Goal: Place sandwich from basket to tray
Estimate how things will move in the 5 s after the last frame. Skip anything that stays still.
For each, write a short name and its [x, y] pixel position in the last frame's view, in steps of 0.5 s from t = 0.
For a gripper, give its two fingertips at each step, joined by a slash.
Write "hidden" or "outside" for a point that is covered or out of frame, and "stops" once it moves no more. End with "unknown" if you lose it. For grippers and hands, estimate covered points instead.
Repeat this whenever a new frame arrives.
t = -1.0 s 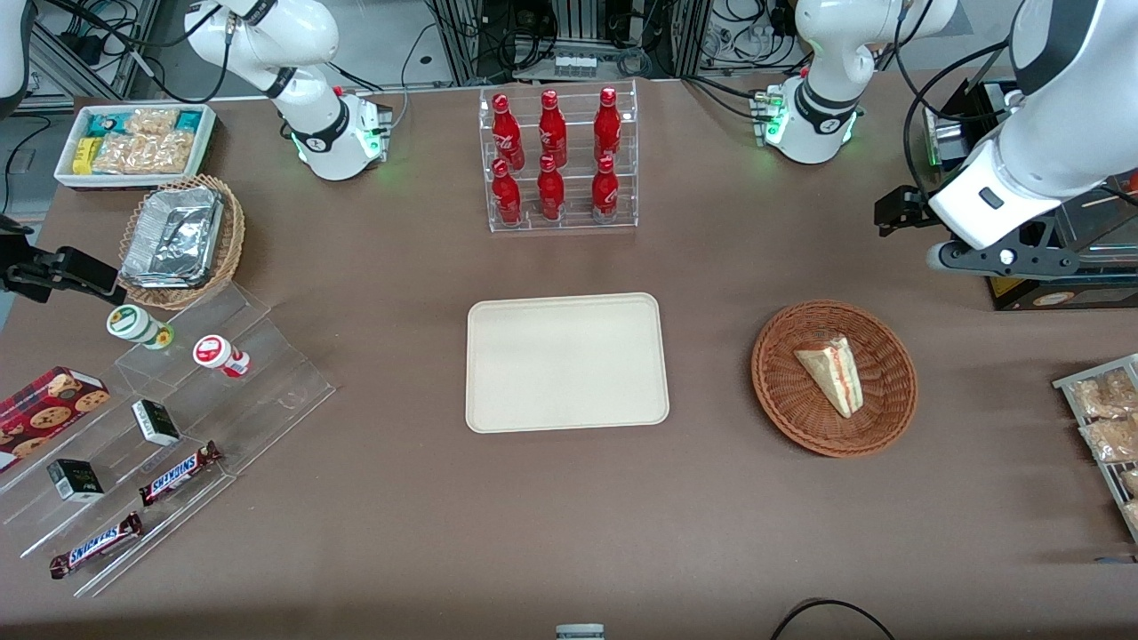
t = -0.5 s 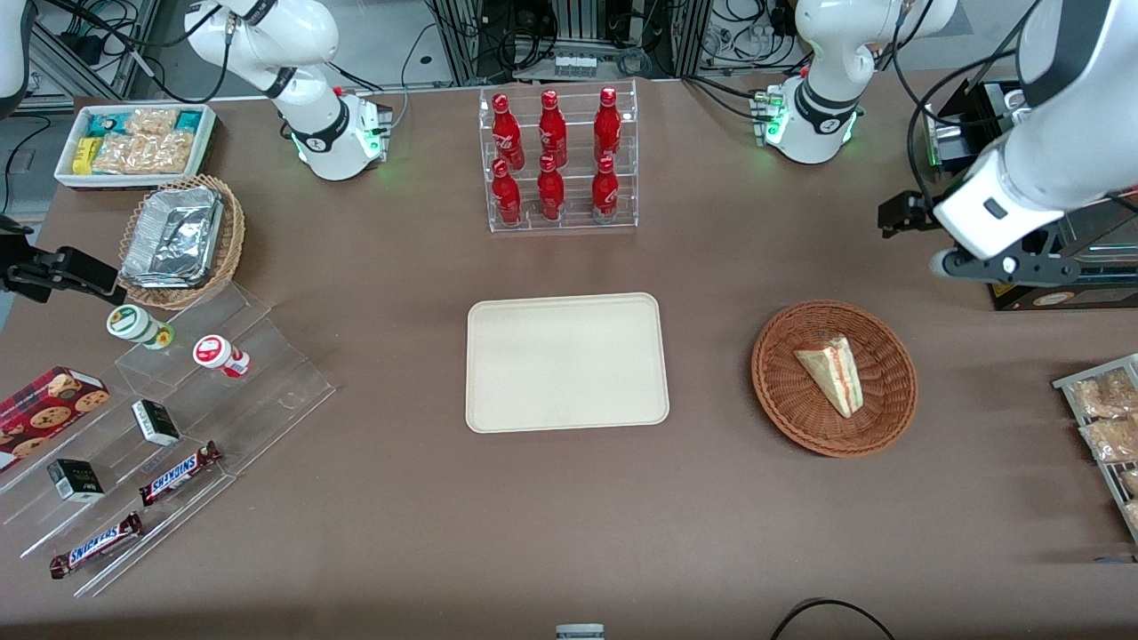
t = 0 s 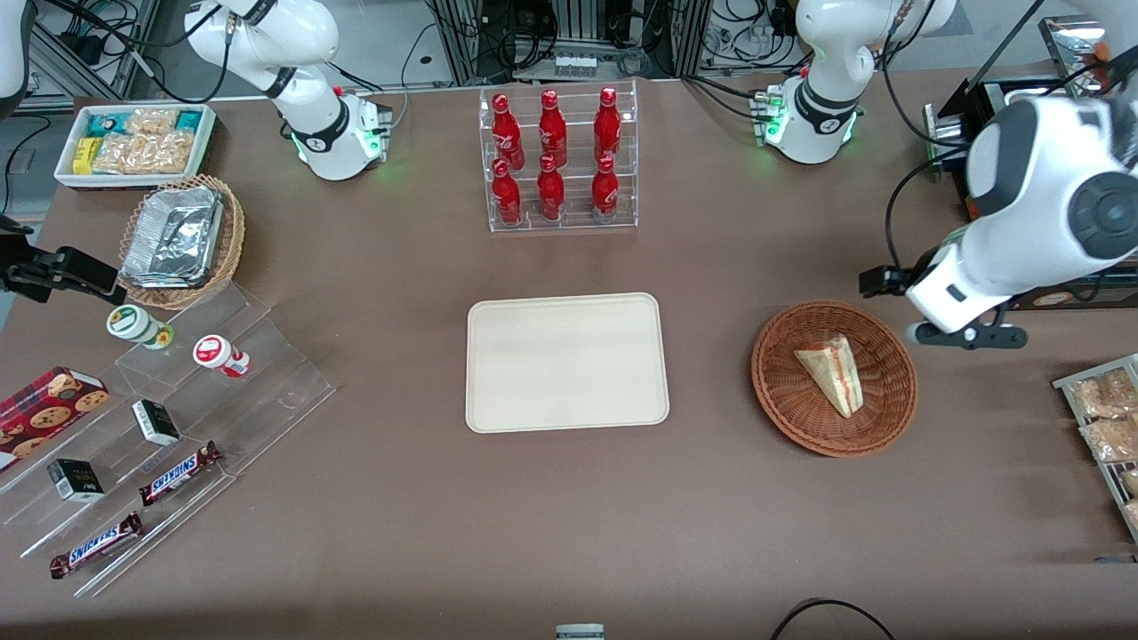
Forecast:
triangular sandwich: [830, 373] [830, 373] [830, 373] [830, 373] [832, 375] [802, 376] [720, 371] [641, 365] [578, 360] [568, 358] [567, 357]
gripper: [868, 292]/[929, 294] [843, 331]/[896, 327] [829, 358]/[871, 337] [817, 362]/[857, 339] [820, 362]/[841, 350] [829, 358]/[838, 353] [747, 340]/[756, 338] [628, 329]/[637, 329] [568, 330]/[576, 329] [562, 338]/[569, 337] [540, 344]/[576, 337]

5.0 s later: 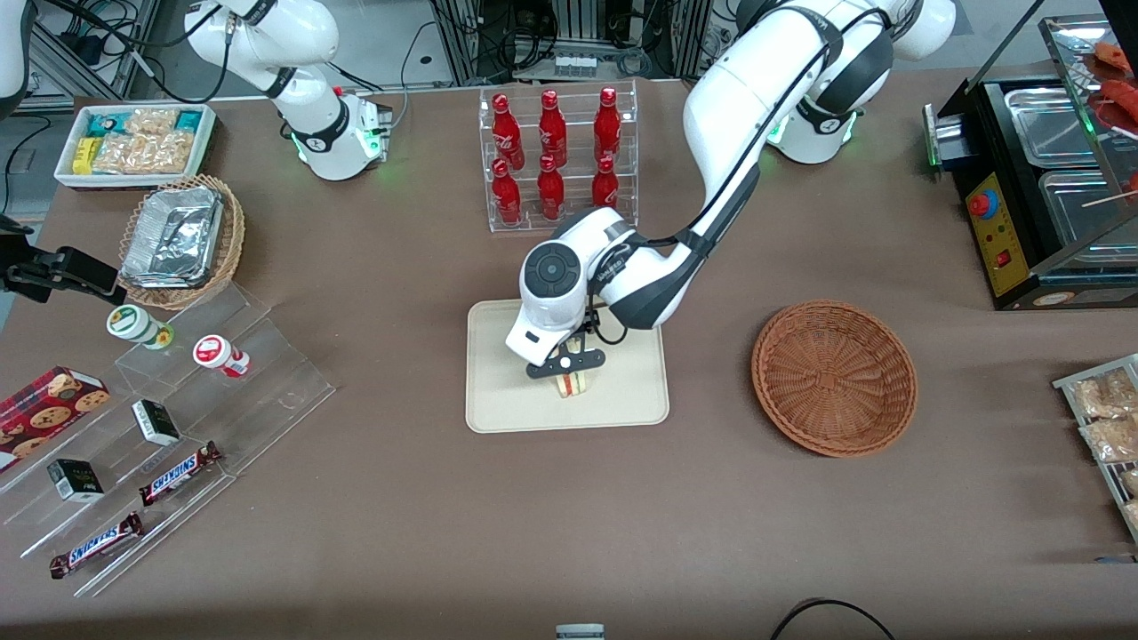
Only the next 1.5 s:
gripper: [542, 344]/[576, 337] [547, 330]/[598, 321] [628, 344]/[685, 337] [746, 338]/[807, 338]

